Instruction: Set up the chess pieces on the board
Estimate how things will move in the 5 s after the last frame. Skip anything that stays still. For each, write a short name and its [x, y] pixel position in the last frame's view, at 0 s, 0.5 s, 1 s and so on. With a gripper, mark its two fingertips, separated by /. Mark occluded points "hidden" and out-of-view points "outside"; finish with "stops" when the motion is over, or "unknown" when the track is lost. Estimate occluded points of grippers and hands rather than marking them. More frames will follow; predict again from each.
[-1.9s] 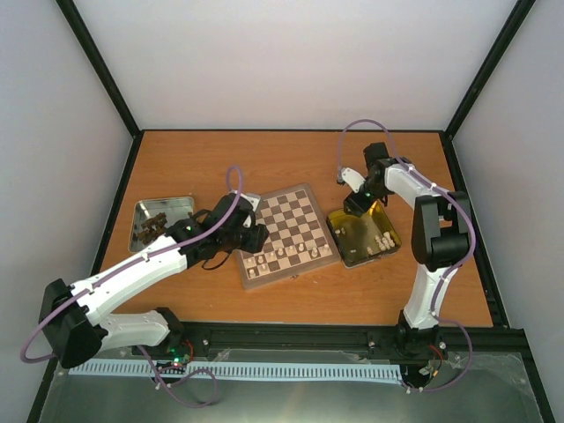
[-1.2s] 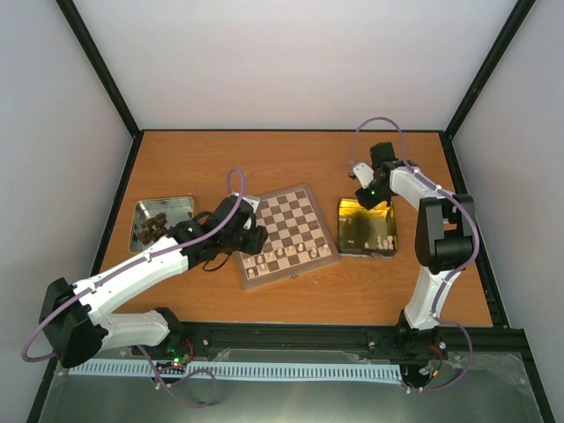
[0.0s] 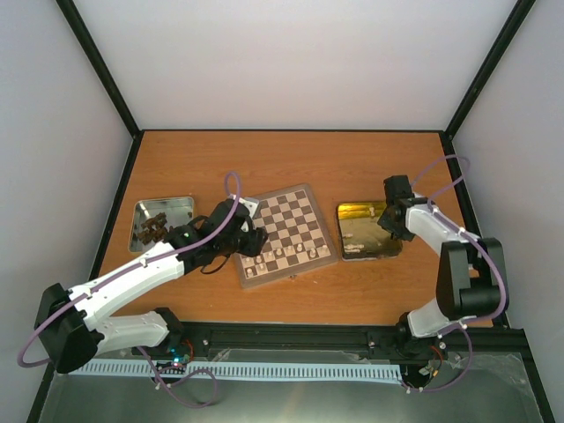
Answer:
white chess pawn: [372, 211] [370, 211] [370, 211] hidden hidden hidden hidden hidden [273, 216] hidden hidden
robot's left gripper: [250, 231]/[266, 236] [250, 231]/[267, 236] [250, 230]/[267, 235] [251, 230]/[268, 234] [251, 230]/[268, 234] [251, 230]/[268, 234] [252, 229]/[269, 233] [262, 211]/[279, 210] [262, 212]/[275, 207] [268, 214]/[276, 209] [269, 211]/[271, 209]
robot's right gripper: [395, 226]/[402, 230] [393, 220]/[406, 233] [375, 206]/[388, 211] [368, 214]/[378, 217] [369, 213]/[375, 214] [369, 212]/[372, 212] [362, 210]/[365, 210] [305, 220]/[306, 219] [276, 220]/[277, 219] [270, 218]/[271, 217] [269, 215]/[270, 214]

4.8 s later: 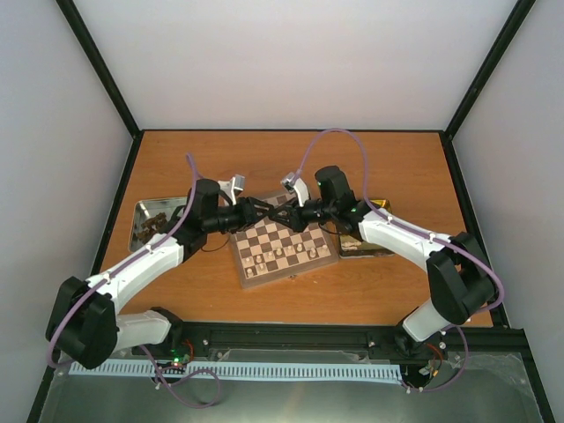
white chess pawn: hidden hidden [265, 203] [270, 194] [271, 198] hidden hidden hidden [310, 244] stops
robot's left gripper: [269, 213]/[274, 209] [270, 208]/[272, 207] [270, 197]/[272, 195] [270, 193]/[270, 190] [268, 195]/[270, 189] [221, 204]/[239, 199] [201, 195]/[223, 193] stops
robot's right gripper: [269, 217]/[270, 215] [268, 215]/[276, 209] [264, 206]/[269, 205] [271, 195]/[273, 196] [273, 195]/[273, 196] [293, 216]/[296, 216] [313, 228]/[315, 227] [310, 240]/[312, 239] [308, 242]/[311, 241] [306, 245]/[312, 242] [311, 224]/[322, 221]

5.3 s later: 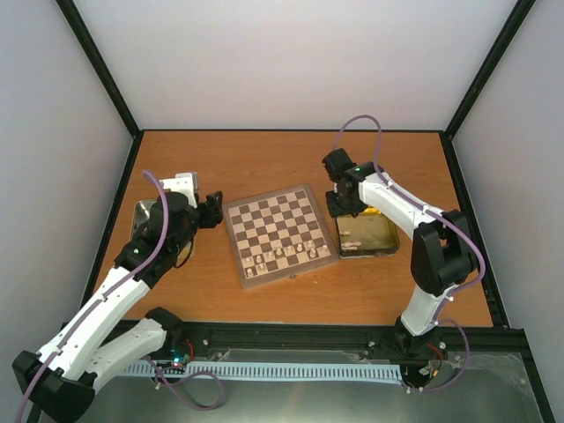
white chess bishop: [345, 233] [344, 231] [342, 227] [344, 224] [347, 219] [351, 221] hidden hidden hidden hidden hidden
robot's left gripper: [198, 195]/[221, 194] [201, 197]/[223, 195] [202, 198]/[225, 197] [202, 199]/[225, 197] [203, 199]/[226, 197] [205, 199]/[227, 198] [211, 200]/[233, 199] [215, 201]/[236, 201] [219, 203]/[241, 203] [247, 208]/[266, 211] [262, 219]/[274, 218]
robot's right gripper: [335, 211]/[349, 208] [346, 200]/[367, 188] [350, 201]/[366, 189] [360, 202]/[370, 197] [378, 209]/[389, 209] [385, 226]/[399, 232] [358, 213]/[374, 215] [349, 226]/[360, 226] [354, 223]/[356, 223] [312, 218]/[314, 217] [270, 231]/[271, 229]

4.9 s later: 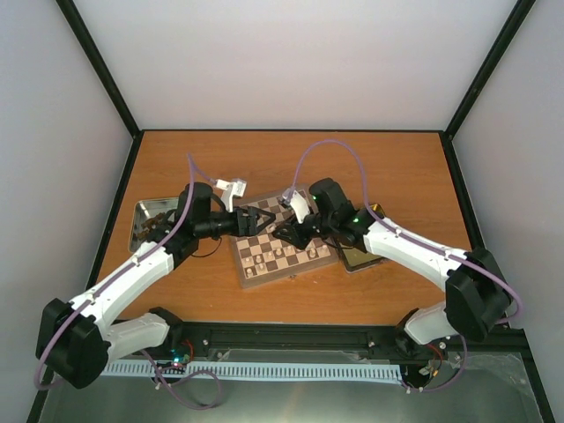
robot's left gripper: [260, 217]/[275, 218] [266, 221]/[273, 220] [268, 219]/[271, 218] [266, 208]/[268, 206] [268, 199]/[268, 196] [258, 208]/[264, 199] [200, 200]/[225, 194] [191, 198]/[219, 194] stops
robot's right gripper: [274, 233]/[276, 231] [267, 229]/[269, 227] [266, 226]/[273, 220] [270, 216]/[276, 214] [269, 205]/[271, 207] [273, 208]/[274, 209] [288, 247]/[291, 246] [292, 262]/[295, 261] [287, 261]/[296, 256] [289, 259]/[299, 256] [287, 255]/[290, 254]

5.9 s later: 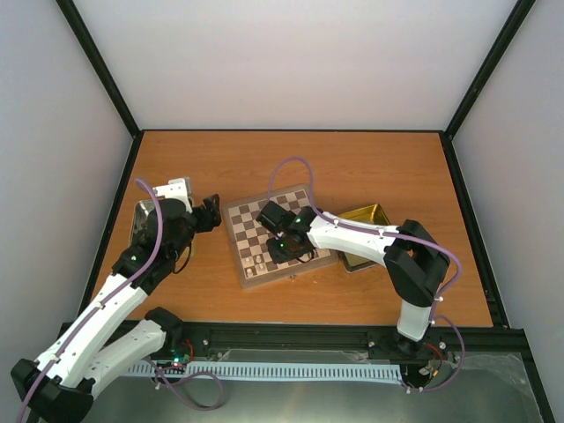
robot's right gripper: [278, 255]/[285, 253] [278, 259]/[285, 257] [276, 260]/[280, 259] [277, 260]/[281, 259] [273, 261]/[282, 257] [273, 259]/[283, 255] [275, 259]/[281, 256] [271, 260]/[275, 259] [266, 261]/[271, 259] [266, 248]/[279, 244] [346, 230]/[364, 233]

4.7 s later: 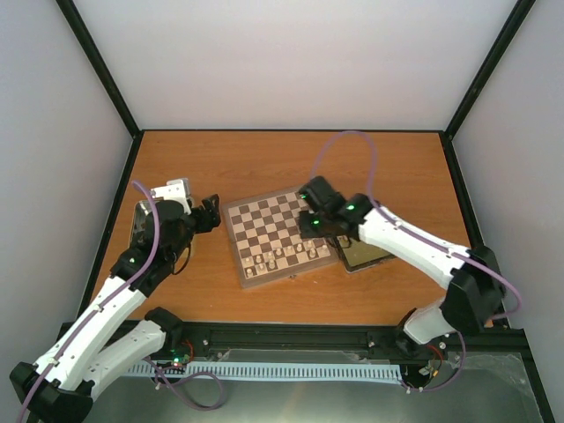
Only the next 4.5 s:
robot's left gripper: [191, 201]/[218, 197] [202, 198]/[228, 195] stops
robot's right gripper: [300, 227]/[314, 226] [350, 240]/[369, 242] [352, 258]/[370, 258] [350, 249]/[356, 249] [344, 234]/[355, 234] [351, 227]/[365, 228] [347, 221]/[363, 220] [348, 219]/[362, 223] [345, 212]/[359, 217] [358, 220]/[372, 225]

